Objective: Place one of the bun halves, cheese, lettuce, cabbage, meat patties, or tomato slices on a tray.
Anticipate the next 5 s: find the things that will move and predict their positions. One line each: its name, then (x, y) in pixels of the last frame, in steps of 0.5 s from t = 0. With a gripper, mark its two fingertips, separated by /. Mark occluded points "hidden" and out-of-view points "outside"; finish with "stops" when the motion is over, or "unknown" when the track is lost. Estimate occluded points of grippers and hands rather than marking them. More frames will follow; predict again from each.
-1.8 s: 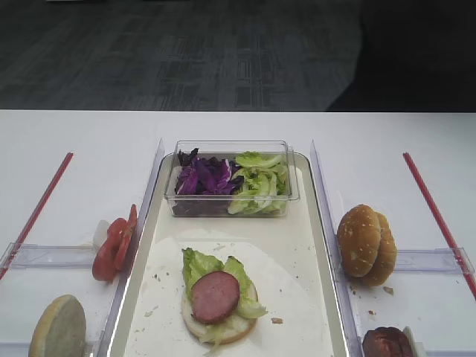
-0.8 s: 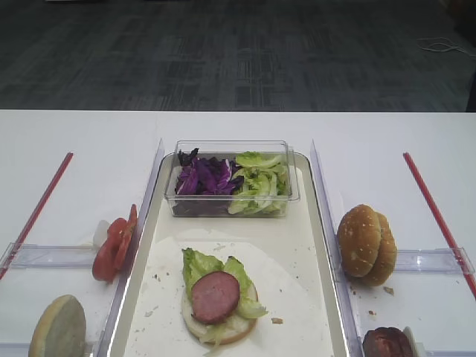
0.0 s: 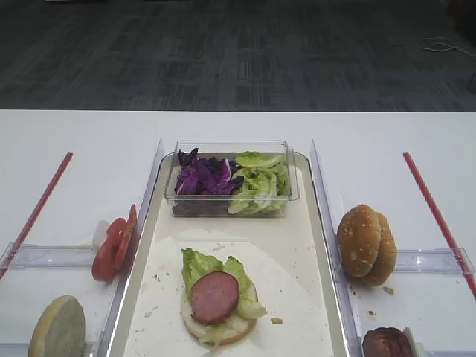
black robot gripper: outside outside (13, 68)/(45, 68) (39, 82)/(67, 82) (64, 95)/(90, 96) (104, 106)/(129, 107) (164, 112)/(188, 114) (193, 136)/(217, 138) (207, 163)/(231, 165) (213, 183)/(236, 185) (213, 188)/(231, 190)

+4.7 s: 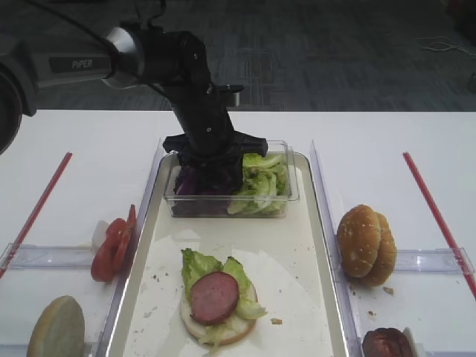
purple cabbage strip: (218, 181) (215, 181) (213, 181) (210, 178) (209, 173) (207, 166) (200, 162) (192, 158) (182, 178) (168, 231) (176, 259)
black robot gripper: (213, 189)/(235, 191) (213, 188)/(229, 190) (213, 187)/(223, 188) (214, 181)/(221, 181) (216, 172)/(222, 173) (217, 161)/(223, 162) (210, 158)/(216, 158) (202, 154)/(208, 155) (193, 175)/(199, 176) (181, 233)/(187, 235) (193, 259)/(199, 260)

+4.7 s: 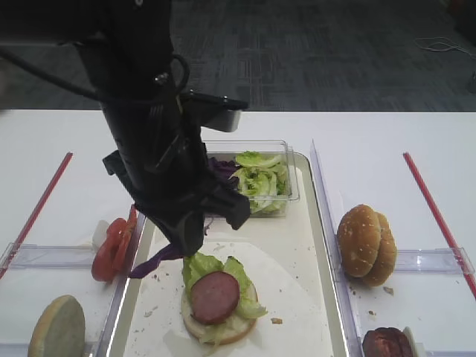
purple cabbage strip: (168, 253) (181, 262) (194, 272) (204, 280) stops
black robot gripper: (184, 254)/(190, 255) (197, 261)/(203, 262) (210, 268)/(216, 269) (220, 275)/(226, 276) (222, 279)/(228, 280) (220, 278)/(229, 282) (210, 276)/(233, 288) (201, 273)/(238, 295) (190, 270)/(232, 293) (194, 246)/(238, 271) (205, 217)/(248, 240)

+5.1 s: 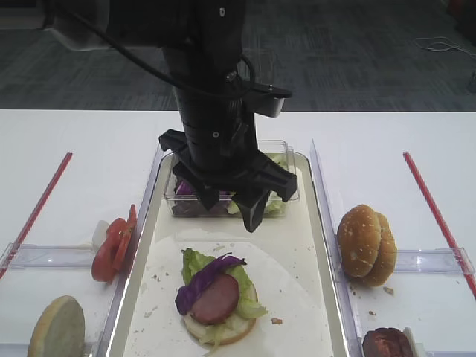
black robot gripper: (208, 210)/(251, 232) (139, 177)/(184, 192) (70, 144)/(117, 151) (24, 122)/(73, 125) (9, 114)/(59, 116) (3, 115)/(24, 118) outside outside outside outside outside

